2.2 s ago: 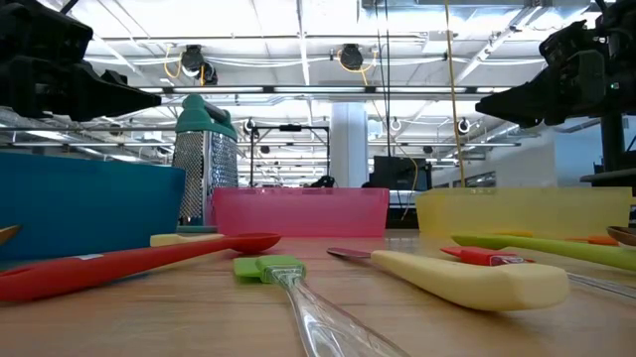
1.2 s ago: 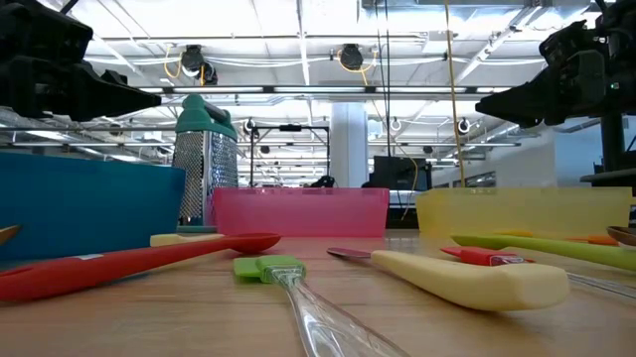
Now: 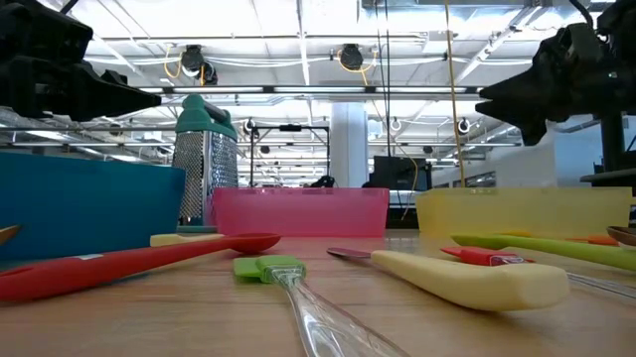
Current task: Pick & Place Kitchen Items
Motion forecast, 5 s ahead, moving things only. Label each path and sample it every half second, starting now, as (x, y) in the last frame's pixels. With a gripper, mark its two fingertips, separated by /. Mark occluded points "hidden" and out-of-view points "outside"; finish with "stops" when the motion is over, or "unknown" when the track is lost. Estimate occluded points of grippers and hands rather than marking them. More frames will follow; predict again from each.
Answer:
robot's left gripper: (160, 98)/(153, 98) (161, 86)/(154, 82) (154, 25)/(145, 11) (157, 29)/(151, 17) outside (273, 9)/outside (280, 13)/outside (151, 107)/(155, 88) outside outside outside
robot's right gripper: (484, 103)/(481, 114) (478, 97)/(480, 108) (478, 108)/(481, 118) (478, 105)/(480, 116) (480, 58)/(475, 77) (477, 55)/(469, 74) (475, 62)/(467, 78) (474, 66)/(467, 80) (472, 73)/(465, 87) stops

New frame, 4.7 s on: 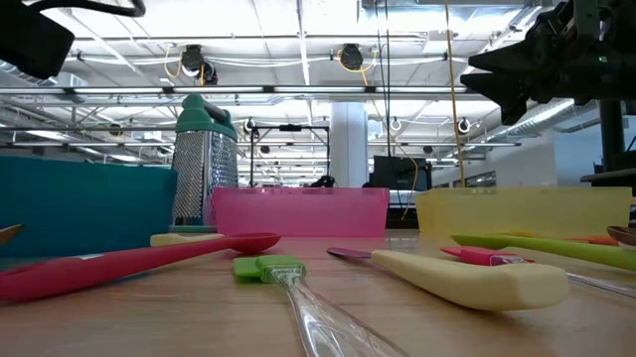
wooden spoon: (7, 234) (7, 234) (6, 234) (8, 235) (9, 235) (9, 235) (16, 223) (53, 161) (87, 115) hidden hidden
robot's left gripper: outside outside outside outside outside outside outside (62, 160)/(61, 160) (116, 127)/(116, 128) (82, 214)/(82, 214) (69, 226)/(67, 229)
robot's right gripper: (473, 73)/(465, 87) (473, 76)/(466, 90) (473, 82)/(466, 96) (472, 84)/(466, 98) (473, 86)/(466, 101) (473, 86)/(466, 101) (473, 86)/(466, 101) (472, 86)/(466, 101) (472, 87)/(466, 101) (472, 90)/(466, 105) (472, 96)/(466, 111)

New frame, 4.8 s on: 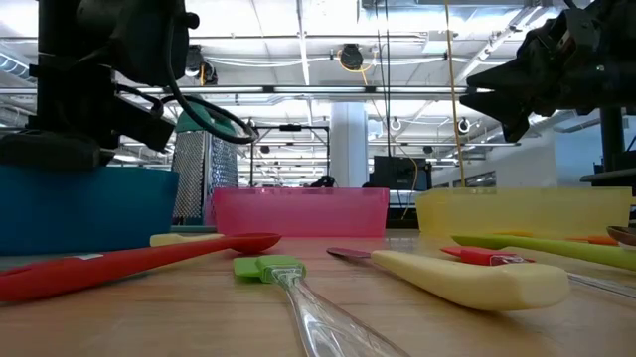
red plastic spoon: (131, 262) (131, 262) (131, 262) (131, 262) (131, 262) (131, 262) (132, 261) (133, 260) (152, 253) (213, 221) (185, 173)
robot's left gripper: (63, 223)/(60, 227) (71, 218)/(68, 221) (170, 132)/(172, 131) (229, 98)/(232, 92) (219, 111)/(228, 97) (220, 159)/(234, 144) (211, 223)/(226, 218) (211, 257)/(225, 258) (223, 259)/(230, 260) (293, 205)/(296, 204) (279, 117)/(282, 116)

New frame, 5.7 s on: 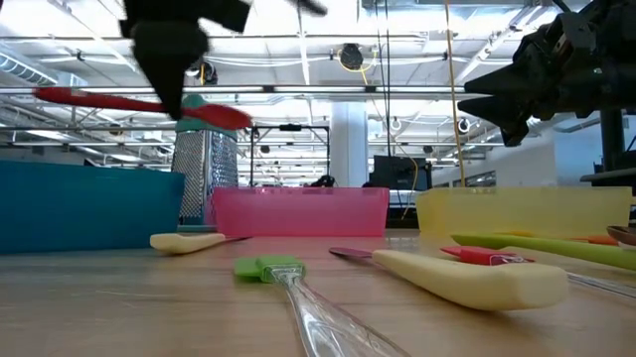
red plastic spoon: (145, 106) (97, 167) hidden hidden hidden hidden hidden hidden hidden hidden hidden
robot's left gripper: (167, 117)/(167, 119) (106, 176)/(106, 179) (68, 215)/(68, 219) (67, 217)/(67, 220) (81, 223)/(81, 225) (83, 222)/(83, 226) (84, 220)/(84, 228) (70, 201)/(70, 208) (183, 127)/(194, 124) (256, 74)/(265, 64) (252, 71)/(263, 64)
robot's right gripper: (470, 98)/(465, 113) (470, 102)/(464, 117) (469, 107)/(463, 121) (468, 110)/(463, 124) (468, 110)/(463, 124) (468, 110)/(463, 124) (468, 109)/(463, 123) (474, 76)/(464, 93) (466, 72)/(456, 89) (446, 98)/(445, 110) (494, 159)/(496, 170)

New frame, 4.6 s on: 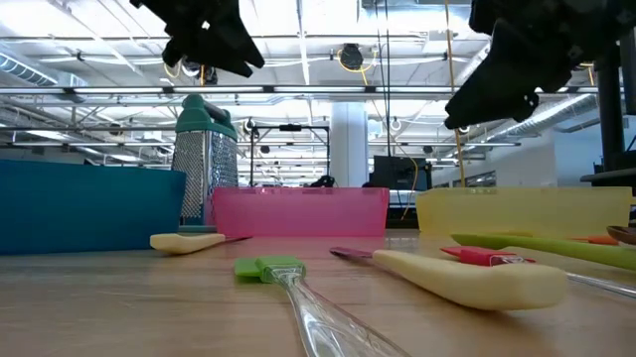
green plastic spoon: (558, 248) (558, 248) (558, 247) (555, 246) (548, 246) (536, 242) (522, 223) (490, 178) (434, 112) (403, 44) (412, 20)
robot's left gripper: (255, 73)/(265, 63) (252, 71)/(263, 65) (253, 80)/(264, 76) (253, 86)/(264, 83) (253, 86)/(264, 83) (252, 86)/(264, 83) (253, 85)/(264, 81) (257, 85)/(269, 78) (290, 108)/(302, 98) (339, 94)/(353, 80) (371, 43)/(384, 23)
robot's right gripper: (449, 105)/(449, 118) (500, 166)/(502, 177) (518, 210)/(521, 222) (519, 247)/(523, 254) (515, 269)/(517, 271) (510, 260)/(509, 261) (495, 246)/(494, 246) (462, 163)/(460, 163) (420, 119)/(420, 118) (382, 2)/(381, 4) outside

